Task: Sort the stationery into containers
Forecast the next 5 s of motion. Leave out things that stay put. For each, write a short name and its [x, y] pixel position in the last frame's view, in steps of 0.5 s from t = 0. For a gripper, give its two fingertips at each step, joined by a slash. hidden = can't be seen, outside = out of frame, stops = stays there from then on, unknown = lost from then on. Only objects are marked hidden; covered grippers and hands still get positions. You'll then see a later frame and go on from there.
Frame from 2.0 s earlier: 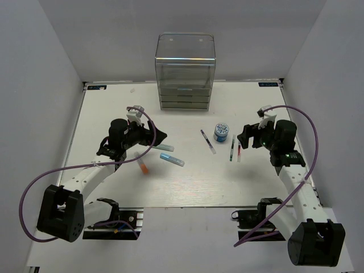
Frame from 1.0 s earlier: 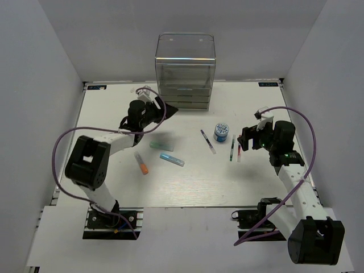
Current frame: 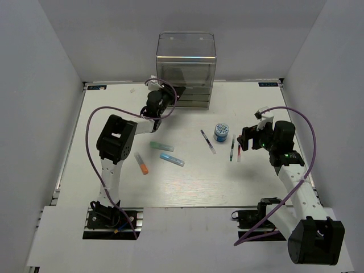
robot's left gripper: [183, 88]/[184, 87] [182, 92]/[182, 92] [180, 87]/[184, 82] [180, 90]/[184, 85] [180, 90]/[183, 85] [181, 87]/[182, 83] [181, 86]/[182, 83] [182, 87]/[183, 85] [182, 87]/[183, 85] [182, 86]/[183, 84] [183, 80]/[183, 79]

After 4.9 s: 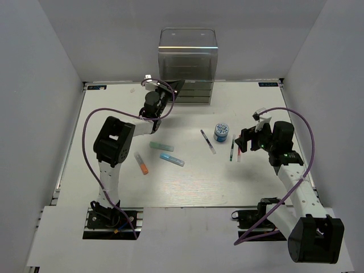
blue round jar: [221, 132] [221, 132] [221, 132] [221, 132] [222, 132] [222, 130] [217, 116] [207, 108] [198, 101] [194, 89] [195, 81]
robot's right gripper: [236, 140]/[250, 133] [228, 141]/[240, 130] [220, 134]/[231, 123] [215, 133]/[227, 123] [218, 130]/[230, 121] [218, 133]/[228, 126] [213, 119]/[220, 107] [203, 109]/[206, 95] [198, 107]/[197, 95] [194, 95]/[193, 85] [194, 85]/[196, 74]

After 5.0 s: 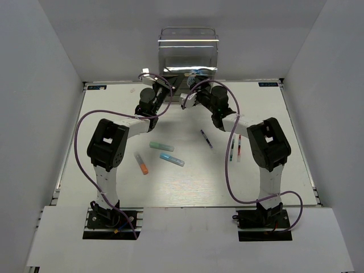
blue round jar: [195, 81] [195, 79] hidden hidden hidden hidden hidden [196, 67] stops
robot's left gripper: [183, 76]/[183, 75] [183, 74]/[183, 74] [183, 74]/[183, 73] [182, 75]/[183, 72] [183, 72]/[184, 69] [182, 71]/[183, 68] [182, 70]/[183, 67] [182, 70]/[183, 67] [182, 76]/[183, 73] [179, 98]/[181, 94] [184, 93]/[186, 90]
robot's right gripper: [194, 85]/[196, 74] [194, 81]/[198, 70] [195, 78]/[202, 67] [195, 78]/[203, 67] [195, 77]/[203, 66] [195, 77]/[203, 66] [195, 80]/[203, 68] [193, 89]/[202, 74] [196, 122]/[199, 108] [211, 130]/[220, 115] [224, 134]/[224, 133]

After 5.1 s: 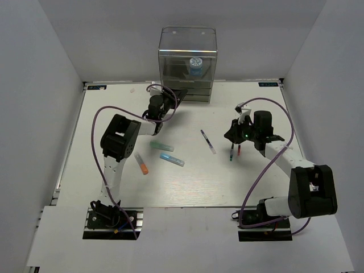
robot's left gripper: [185, 94]/[187, 90] [185, 93]/[187, 88] [183, 94]/[185, 90] [183, 91]/[185, 88] [184, 90]/[184, 90] [182, 101]/[182, 100] [179, 109]/[184, 101] [158, 115]/[169, 107] [132, 140]/[142, 137] [118, 149]/[136, 143] [117, 149]/[134, 142]
robot's right gripper: [225, 135]/[225, 134] [228, 129]/[230, 129] [228, 130]/[230, 129] [228, 129]/[230, 128] [227, 131]/[229, 130] [225, 133]/[230, 130] [218, 140]/[226, 134] [209, 146]/[217, 138] [199, 144]/[203, 136] [173, 164]/[176, 152] [173, 161]/[174, 157]

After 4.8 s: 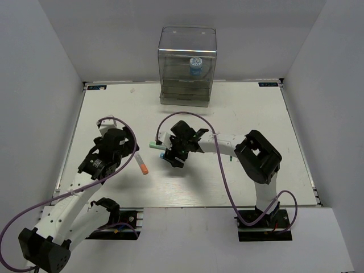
blue highlighter: [172, 159] [175, 144] hidden hidden hidden [191, 83] stops
orange highlighter: [141, 163] [141, 163] [141, 163] [141, 163] [141, 163] [141, 162] [140, 163] [156, 134] [182, 95] [187, 86] [186, 85]
robot's left gripper: [115, 148]/[134, 142] [125, 157]/[141, 150] [129, 170]/[144, 161] [131, 171]/[146, 162] [131, 172]/[146, 163] [132, 172]/[146, 163] [137, 164]/[141, 162] [151, 140]/[155, 138] [181, 95]/[183, 92] [185, 85]/[186, 81] [184, 87]/[186, 79]
robot's right gripper: [173, 166]/[176, 153] [177, 162]/[178, 159] [183, 109]/[184, 105] [191, 93]/[191, 90] [189, 98]/[192, 88] [190, 103]/[193, 97] [201, 137]/[206, 127] [207, 138]/[209, 135] [216, 138]/[216, 138] [221, 134]/[221, 134] [224, 133]/[224, 133]

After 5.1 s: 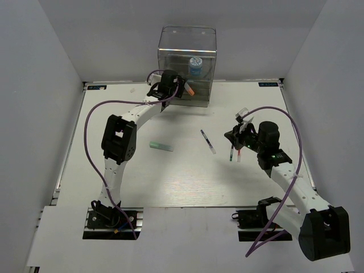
orange highlighter: [186, 86] [184, 97] [184, 97] [184, 97] [184, 97] [184, 97] hidden hidden [184, 97] stops
green highlighter: [162, 147] [162, 147] [162, 147] [162, 147] [162, 147] [169, 139] hidden hidden hidden [193, 88] [193, 88]
robot's left gripper: [184, 88]/[186, 79] [179, 100]/[183, 91] [147, 110]/[164, 104] [115, 128]/[135, 123] [110, 125]/[130, 119] [111, 125]/[131, 120] [116, 126]/[135, 122] [119, 127]/[139, 124] [123, 128]/[142, 126] [155, 124]/[155, 124] [178, 114]/[178, 114]
robot's right gripper: [225, 134]/[225, 134] [219, 141]/[223, 137] [189, 146]/[193, 132] [165, 154]/[168, 141] [162, 153]/[165, 142] [170, 147]/[171, 143] [188, 100]/[190, 97] [194, 94]/[195, 90] [194, 96]/[196, 87] [201, 95]/[201, 95] [210, 135]/[211, 134]

